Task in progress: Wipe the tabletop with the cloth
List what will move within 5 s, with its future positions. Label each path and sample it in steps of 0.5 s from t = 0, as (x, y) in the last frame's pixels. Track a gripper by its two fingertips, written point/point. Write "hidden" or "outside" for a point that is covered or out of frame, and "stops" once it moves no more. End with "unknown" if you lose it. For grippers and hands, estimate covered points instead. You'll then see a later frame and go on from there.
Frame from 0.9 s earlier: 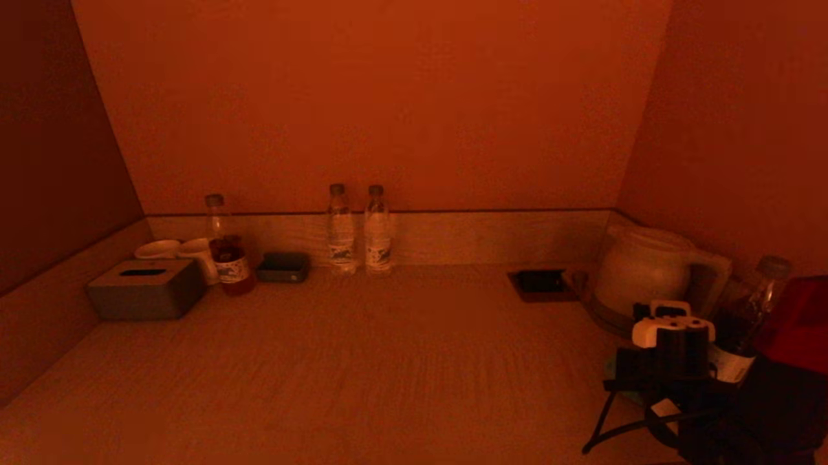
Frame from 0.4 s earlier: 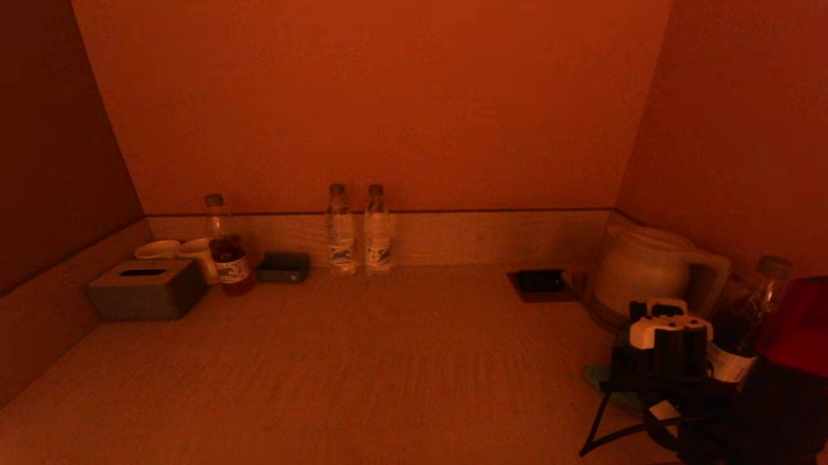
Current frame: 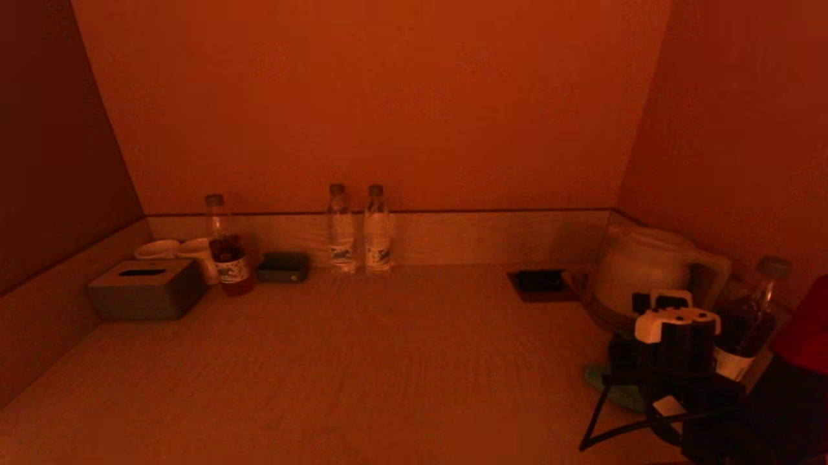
robot's right gripper: (615, 331)/(681, 341) (606, 328)/(682, 336) (655, 302)/(667, 303) (695, 288)/(695, 288) (785, 301)/(786, 301) outside outside outside outside outside outside

